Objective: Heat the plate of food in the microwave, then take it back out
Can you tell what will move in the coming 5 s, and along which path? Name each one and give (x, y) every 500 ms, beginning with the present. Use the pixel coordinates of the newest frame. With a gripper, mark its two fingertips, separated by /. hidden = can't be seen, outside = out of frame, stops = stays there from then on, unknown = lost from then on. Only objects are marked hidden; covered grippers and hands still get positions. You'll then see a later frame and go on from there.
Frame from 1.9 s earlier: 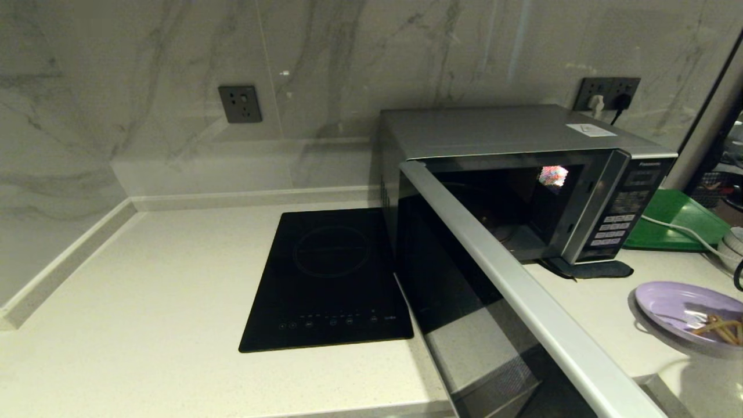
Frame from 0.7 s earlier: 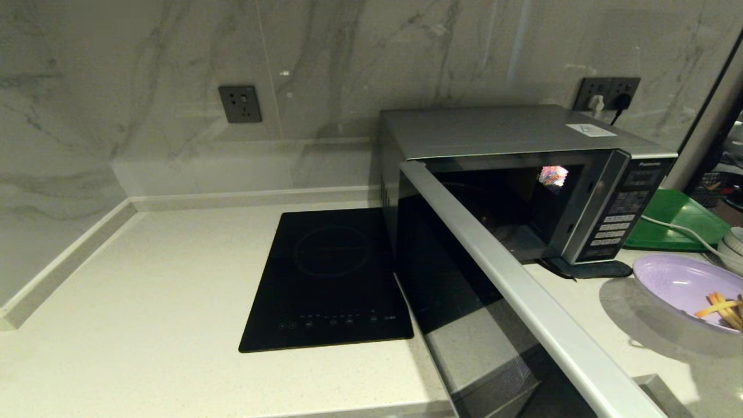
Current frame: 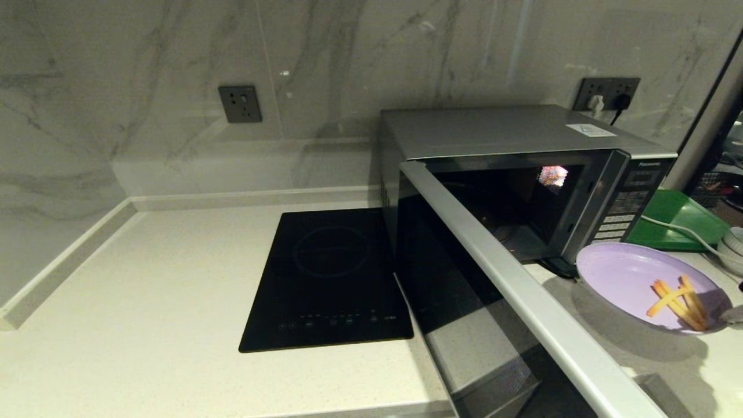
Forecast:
purple plate with fries: (652, 288) (597, 273) (553, 253) (528, 247) (506, 232) (491, 225) (485, 226) stops
robot's right gripper: (729, 322)/(731, 324) (670, 303)/(672, 304) (614, 277)/(616, 278) (580, 266)/(581, 266) (551, 248)/(552, 249) (536, 244)/(536, 244) (525, 242)/(526, 243) (522, 243)/(524, 245) (518, 227)/(541, 248) (590, 229)/(635, 263) outside

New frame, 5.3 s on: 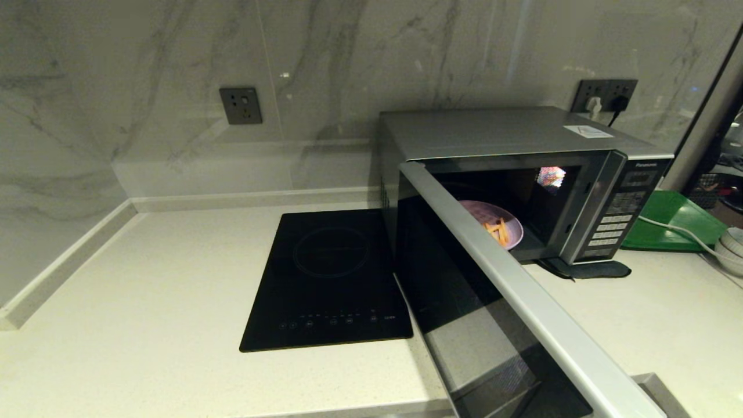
black and silver microwave door: (495, 327) (495, 327) (495, 327) (495, 327) (495, 327) (495, 327) (495, 327) (499, 328) (508, 326) (523, 321) (539, 309)
robot's right gripper: outside outside outside (672, 228)/(672, 229) (549, 201)/(551, 201) (541, 285)/(543, 284) (572, 363)/(574, 361) (572, 415)/(575, 413) outside (588, 369)/(591, 368) (611, 332)/(613, 332)

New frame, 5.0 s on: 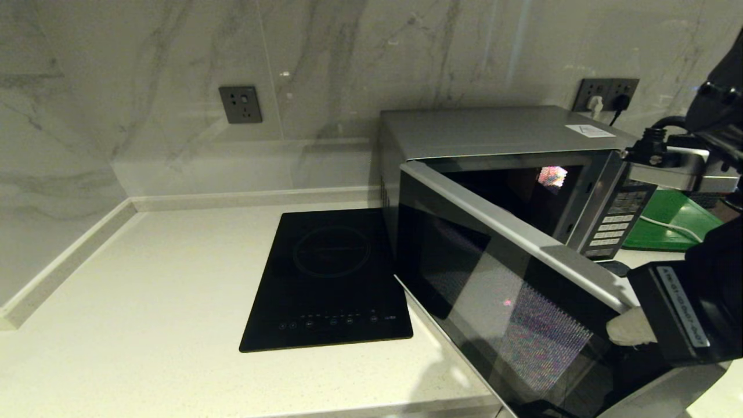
black and silver microwave door: (539, 309) (546, 293) (548, 276) (547, 263) (543, 255) (538, 246) (532, 239) (526, 231) (519, 225) (513, 219) (513, 219)
robot's right gripper: (611, 332)/(613, 332) (614, 293)/(616, 293) (628, 267)/(630, 267) (642, 242)/(644, 242) (638, 229)/(640, 230) (632, 211)/(634, 212) (625, 201)/(626, 202) (612, 190)/(613, 191) (598, 182)/(599, 183) (591, 182)/(592, 183) (586, 184)/(588, 185)

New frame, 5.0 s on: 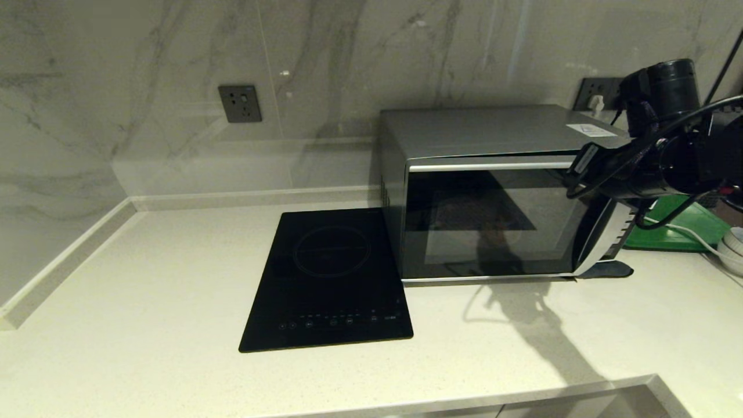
robot's right gripper: (586, 184)/(588, 185) (580, 178)/(582, 178) (578, 177)/(579, 178) (578, 177)/(579, 178) (576, 178)/(578, 178) (570, 178)/(571, 179) (592, 171)/(593, 172) (702, 176)/(704, 177) outside (713, 259)/(713, 260) (681, 213)/(681, 214)

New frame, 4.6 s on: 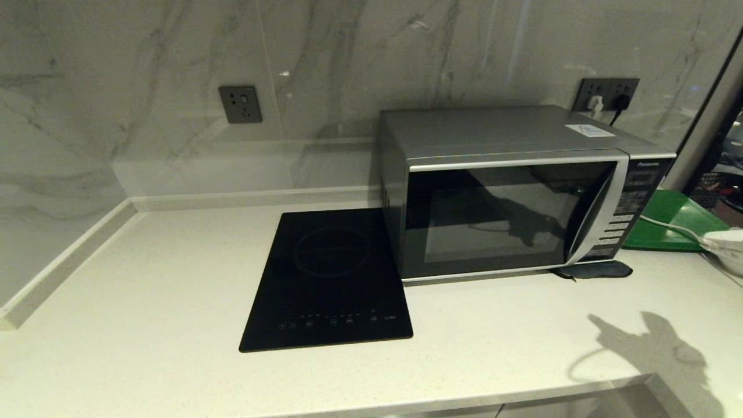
robot's right gripper: (702, 242)/(703, 243) (677, 223)/(677, 224) (655, 256)/(655, 257) (634, 263)/(634, 264) (621, 261)/(621, 262) (610, 257)/(610, 258) (605, 254)/(605, 254) (600, 251)/(600, 252) (596, 251)/(597, 251) (639, 244)/(639, 245) (739, 220)/(740, 221)

